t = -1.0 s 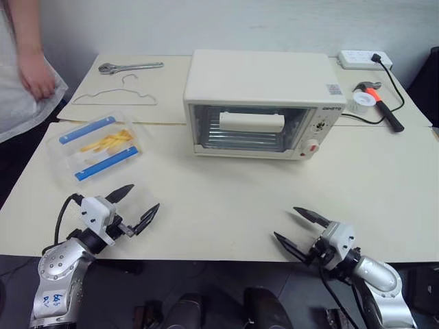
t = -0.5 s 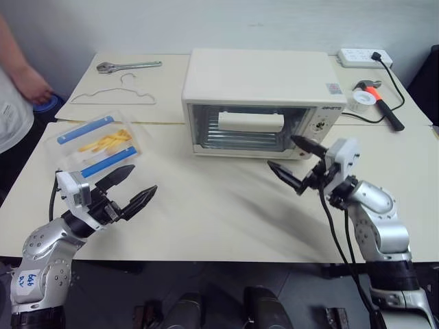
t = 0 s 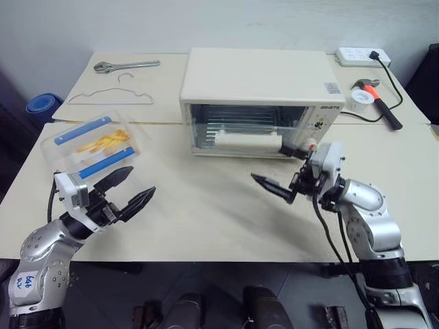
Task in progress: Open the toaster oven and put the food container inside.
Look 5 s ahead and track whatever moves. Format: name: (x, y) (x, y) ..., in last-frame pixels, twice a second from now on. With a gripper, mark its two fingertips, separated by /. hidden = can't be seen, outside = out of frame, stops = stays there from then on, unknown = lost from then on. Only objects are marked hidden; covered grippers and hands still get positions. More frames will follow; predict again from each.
clear food container with blue clips: (92, 147) (92, 147) (99, 146) (92, 147) (98, 145) (88, 149) (104, 159) (157, 177) (226, 168) (238, 169) (238, 169)
glass oven door with white handle: (246, 139) (244, 170) (246, 181) (240, 182) (245, 183) (238, 182) (238, 183) (242, 183) stops
left gripper: (134, 167)/(156, 187) (191, 125)/(195, 128) (206, 172)/(209, 175) (144, 178)/(157, 182) (37, 189)/(58, 184) (49, 156)/(52, 160) (72, 167)/(74, 171) (117, 169)/(120, 172) (182, 160)/(185, 163) (208, 152)/(211, 155) (178, 167)/(187, 178)
right gripper: (250, 174)/(274, 146) (251, 217)/(269, 183) (285, 225)/(305, 199) (278, 194)/(299, 163) (257, 193)/(274, 156) (254, 198)/(270, 163) (258, 201)/(275, 166) (273, 208)/(290, 175) (287, 215)/(307, 184) (287, 214)/(310, 185) (280, 240)/(287, 224)

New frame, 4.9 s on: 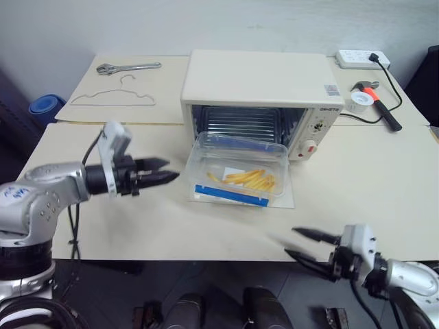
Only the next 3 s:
clear food container with blue clips: (237, 169) (240, 167) (239, 128) (241, 127) (237, 105) (228, 104) (235, 104)
white toaster oven: (261, 104) (264, 104) (255, 84) (257, 84) (249, 82) (239, 80) (247, 82)
glass oven door with white handle: (241, 184) (244, 182) (241, 156) (243, 156) (238, 154) (231, 154) (236, 155)
left gripper: (170, 162)/(180, 174) (209, 188)/(211, 192) (219, 156)/(222, 158) (218, 152)/(221, 154) (221, 120)/(224, 123) (215, 131)/(218, 133) (169, 171)/(176, 202)
right gripper: (284, 249)/(292, 229) (266, 207)/(268, 204) (263, 161)/(265, 158) (260, 150)/(262, 147) (260, 122)/(263, 119) (262, 118)/(265, 114) (279, 171)/(281, 168)

